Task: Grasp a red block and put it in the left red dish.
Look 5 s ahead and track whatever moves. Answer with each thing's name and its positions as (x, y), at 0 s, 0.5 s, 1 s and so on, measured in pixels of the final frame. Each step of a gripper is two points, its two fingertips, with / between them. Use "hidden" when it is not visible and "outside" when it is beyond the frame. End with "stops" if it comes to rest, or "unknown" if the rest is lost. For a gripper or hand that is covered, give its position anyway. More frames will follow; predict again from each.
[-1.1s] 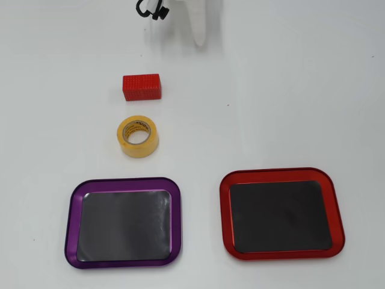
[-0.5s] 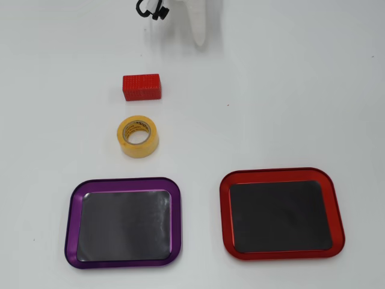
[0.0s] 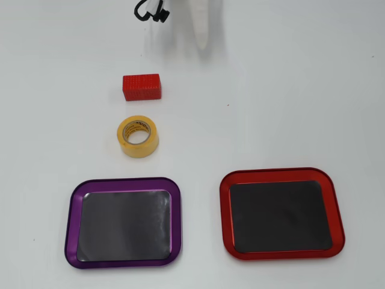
red block: (142, 87) (142, 87) (142, 87) (142, 87) (142, 87) (144, 84) (153, 69) (224, 39) (273, 98) (290, 165) (302, 198)
gripper: (197, 42)/(197, 42) (166, 31)/(163, 35) (156, 52)/(150, 80) (134, 57)/(131, 88) (139, 69)/(136, 98) (139, 74)/(138, 88) (139, 72)/(139, 76) (240, 28)/(244, 26) (267, 120)/(271, 121) (280, 185)/(284, 188) (286, 184)/(296, 192)

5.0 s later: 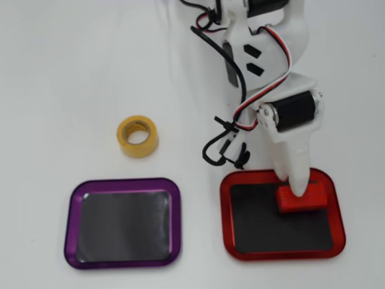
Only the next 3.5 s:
gripper: (286, 184)/(296, 192) (286, 152)/(307, 169) (256, 56)/(275, 72) (203, 11)/(210, 22) (201, 39)/(205, 42) (198, 50)/(201, 58) (197, 46)/(197, 47) (197, 46)/(197, 47)

